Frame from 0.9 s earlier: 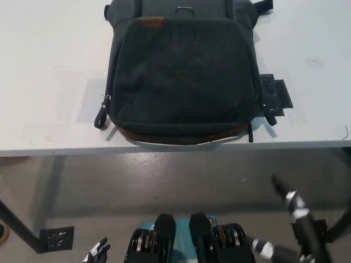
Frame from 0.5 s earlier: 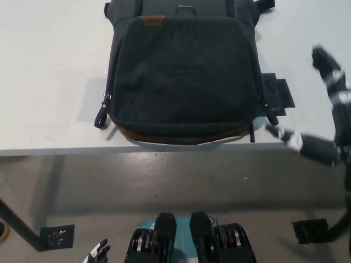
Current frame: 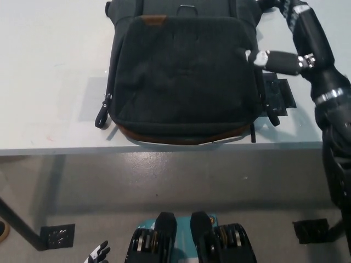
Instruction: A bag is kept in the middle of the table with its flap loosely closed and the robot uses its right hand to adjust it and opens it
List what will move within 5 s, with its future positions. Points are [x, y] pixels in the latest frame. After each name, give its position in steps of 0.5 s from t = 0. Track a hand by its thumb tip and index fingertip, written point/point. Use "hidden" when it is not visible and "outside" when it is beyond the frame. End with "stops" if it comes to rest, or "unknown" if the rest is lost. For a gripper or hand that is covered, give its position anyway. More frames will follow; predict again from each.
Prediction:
dark gray backpack with flap: [184, 66] [183, 65] [183, 65] [181, 65] [181, 65] [182, 65] [182, 67] [182, 71] [179, 98] [179, 87] [181, 96]
left hand: [105, 262]/[108, 241] [108, 262]/[110, 243] [113, 262]/[116, 245] [116, 262]/[120, 245] [118, 262]/[122, 244] [119, 262]/[122, 244] [119, 262]/[123, 243] [120, 262]/[123, 239] [124, 256]/[125, 229] [132, 245]/[130, 215] [137, 234]/[132, 209]
right hand: [237, 53]/[258, 4] [222, 53]/[246, 3] [216, 52]/[239, 2] [216, 45]/[229, 8] [216, 36]/[221, 12] [216, 36]/[221, 19] [222, 72]/[226, 47] [221, 143]/[228, 93] [208, 230]/[189, 198] [208, 262]/[204, 245] [232, 259]/[229, 229]

